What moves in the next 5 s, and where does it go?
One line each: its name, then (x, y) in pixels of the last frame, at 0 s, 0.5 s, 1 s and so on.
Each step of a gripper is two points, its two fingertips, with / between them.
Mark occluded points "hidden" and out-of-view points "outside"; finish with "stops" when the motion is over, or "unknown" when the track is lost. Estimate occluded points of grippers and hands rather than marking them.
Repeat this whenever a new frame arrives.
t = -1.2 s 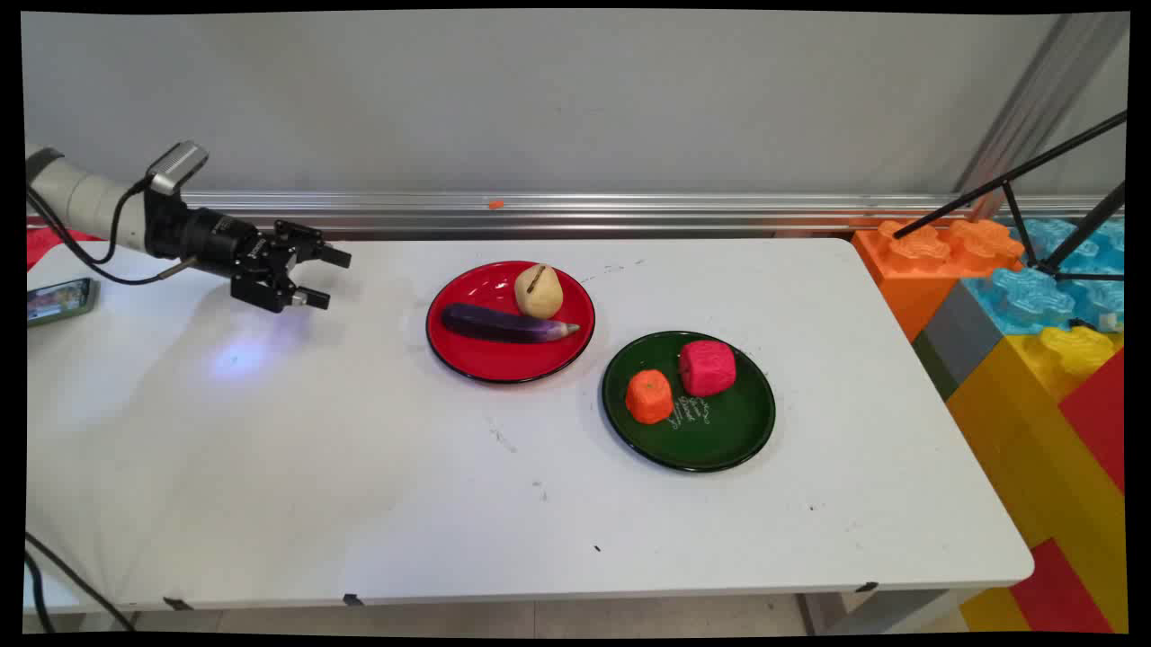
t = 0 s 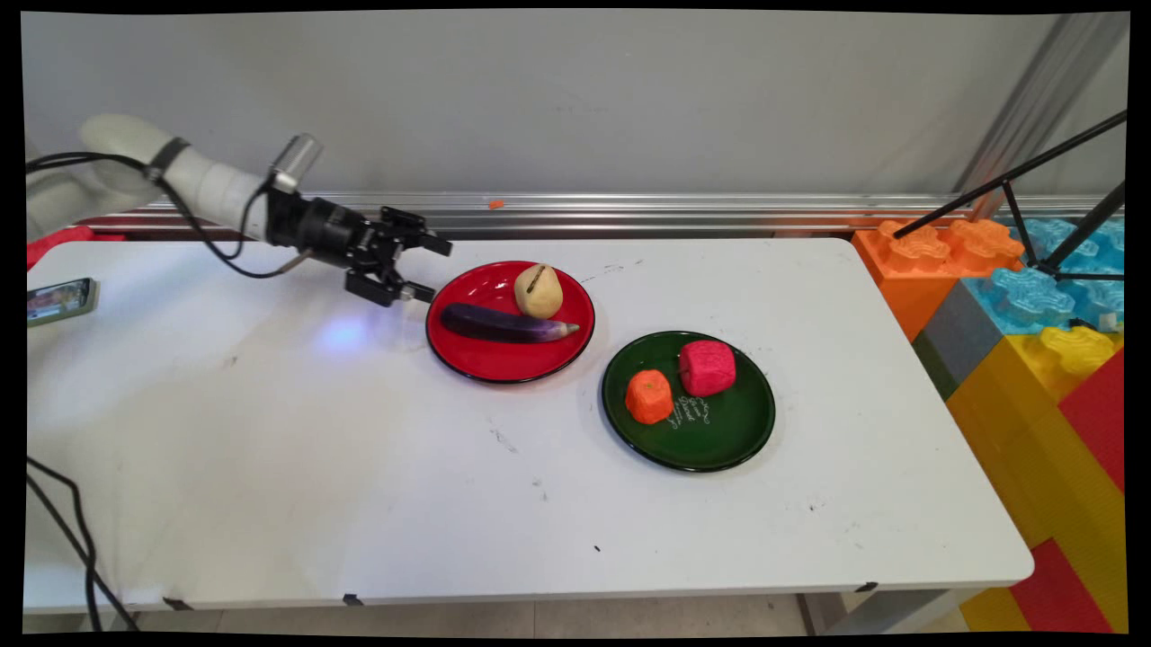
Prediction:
purple eggplant: (507, 325) (507, 325) (507, 325) (507, 325) (508, 325) (511, 321) (504, 326) (493, 352) (490, 383) (491, 412) (493, 442)
black robot gripper: (450, 248)/(433, 295) (475, 264)/(451, 308) (489, 282)/(455, 323) (493, 290)/(461, 330) (497, 305)/(472, 327) (491, 303)/(474, 323) (476, 304)/(458, 328) (461, 328)/(440, 354) (462, 354)/(436, 386) (471, 377)/(438, 417) (479, 401)/(440, 449)

